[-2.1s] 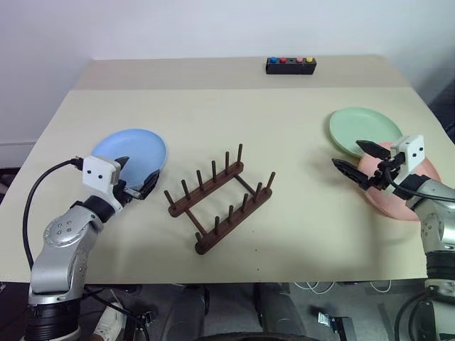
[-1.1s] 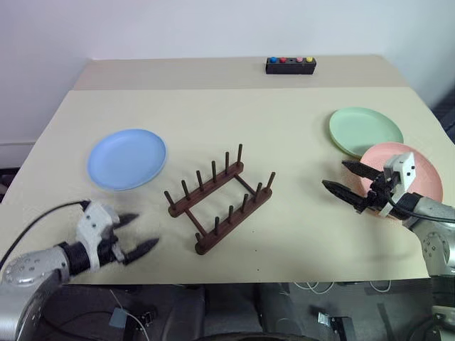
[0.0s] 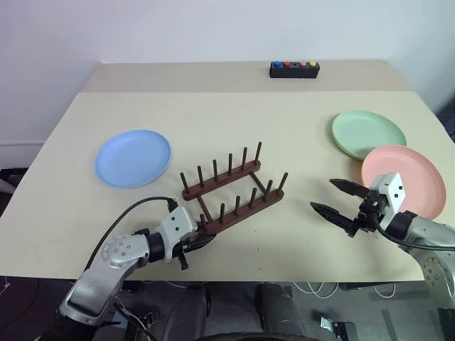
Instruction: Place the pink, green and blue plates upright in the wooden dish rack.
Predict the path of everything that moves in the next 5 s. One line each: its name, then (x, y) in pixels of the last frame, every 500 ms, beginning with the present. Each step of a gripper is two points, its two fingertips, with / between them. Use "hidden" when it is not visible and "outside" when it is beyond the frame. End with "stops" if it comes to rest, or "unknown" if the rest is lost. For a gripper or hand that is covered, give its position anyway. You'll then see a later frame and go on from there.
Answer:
wooden dish rack: (234, 192) (276, 173) (292, 170) (291, 173) (291, 173) (290, 171) (285, 160) (282, 153) stops
left gripper: (208, 225)/(216, 235) (240, 194)/(246, 205) (252, 185)/(257, 198) (250, 182)/(252, 208) (245, 207)/(247, 210) (257, 203)/(258, 206) (253, 188)/(255, 191) (248, 180)/(250, 182) (245, 179)/(247, 181) (257, 192)/(259, 195) (269, 205)/(270, 208)
right gripper: (329, 180)/(310, 202) (334, 188)/(314, 210) (341, 192)/(318, 213) (338, 194)/(319, 212) (334, 208)/(332, 211) (329, 196)/(328, 198) (321, 181)/(320, 184) (319, 176)/(317, 178) (323, 186)/(320, 189) (346, 189)/(343, 193) (370, 192)/(367, 196)

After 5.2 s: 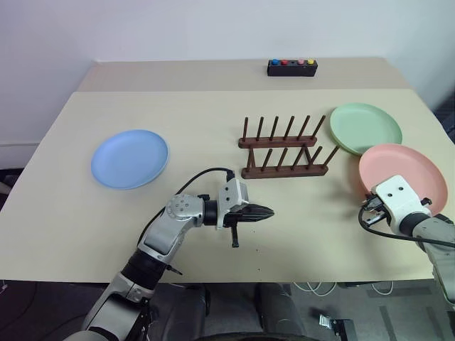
pink plate: (403, 182) (381, 143) (348, 98) (334, 85) (333, 92) (334, 107) (336, 124) (336, 126) (329, 125) stops
green plate: (366, 129) (366, 130) (366, 130) (366, 130) (366, 130) (366, 130) (366, 130) (366, 130) (361, 127) (372, 124) (414, 93)
left gripper: (274, 210)/(274, 214) (269, 206)/(270, 209) (264, 201)/(265, 204) (262, 199)/(263, 201) (261, 198)/(262, 201) (261, 199)/(262, 202) (261, 199)/(262, 202) (261, 199)/(262, 202) (264, 199)/(265, 202) (263, 201)/(264, 204) (261, 201)/(263, 204)
right gripper: (379, 193)/(376, 198) (366, 152)/(363, 157) (347, 105)/(344, 108) (340, 89)/(337, 92) (341, 95)/(338, 97) (350, 98)/(338, 101) (368, 93)/(345, 97) (416, 89)/(388, 94) (391, 128)/(363, 148) (373, 144)/(361, 155) (393, 129)/(389, 133)

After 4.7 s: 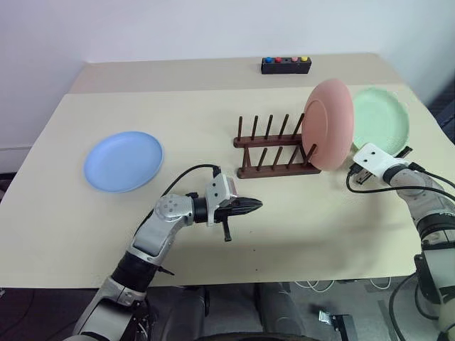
green plate: (378, 123) (437, 74) (380, 0) (314, 54) (294, 83) (298, 91) (300, 101) (295, 123) stops
left gripper: (262, 202)/(263, 205) (261, 201)/(262, 204) (261, 200)/(262, 203) (258, 199)/(259, 202) (256, 199)/(257, 202) (256, 199)/(257, 202) (256, 199)/(257, 202) (256, 199)/(257, 202) (256, 199)/(257, 202) (255, 198)/(256, 200) (151, 126)/(177, 141)
right gripper: (369, 147)/(365, 151) (409, 117)/(405, 121) (367, 43)/(353, 48) (314, 91)/(303, 94) (299, 112)/(289, 116) (304, 116)/(294, 120) (309, 118)/(297, 125) (311, 116)/(295, 132) (310, 108)/(296, 130) (325, 88)/(302, 120) (262, 102)/(250, 152)

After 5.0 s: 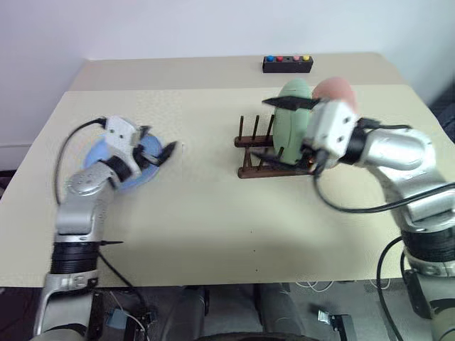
blue plate: (124, 161) (122, 160) (135, 151) (169, 94) (202, 63) (219, 61) (235, 58) (228, 48) (233, 50) (249, 85) (255, 92)
left gripper: (151, 126)/(177, 141) (88, 169)/(100, 159) (99, 156)/(104, 151) (124, 90)/(127, 87) (148, 46)/(155, 42) (152, 35)/(171, 30) (156, 25)/(188, 18) (126, 80)/(161, 76) (149, 129)/(182, 133) (195, 150)/(221, 162) (201, 152)/(227, 166)
right gripper: (262, 102)/(250, 152) (238, 132)/(231, 176) (240, 134)/(232, 177) (240, 107)/(232, 149) (236, 96)/(230, 133) (235, 105)/(233, 127) (234, 114)/(236, 121) (229, 100)/(223, 107) (237, 92)/(225, 99) (256, 107)/(244, 110) (261, 109)/(250, 112)

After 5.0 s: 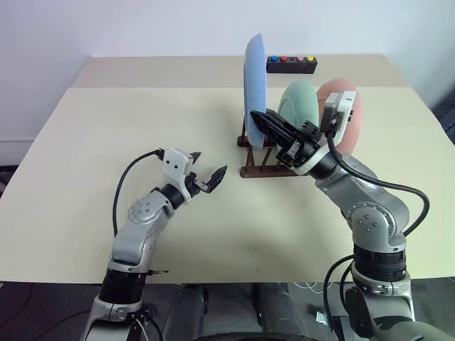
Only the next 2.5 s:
blue plate: (255, 92) (255, 99) (257, 102) (261, 127) stops
left gripper: (201, 152)/(227, 166) (208, 156)/(232, 173) (210, 166)/(233, 186) (215, 169)/(237, 189) (212, 169)/(235, 190) (197, 170)/(219, 190)
right gripper: (261, 109)/(250, 112) (261, 114)/(251, 117) (263, 115)/(253, 118) (272, 105)/(245, 120) (288, 91)/(263, 115) (349, 118)/(323, 149)

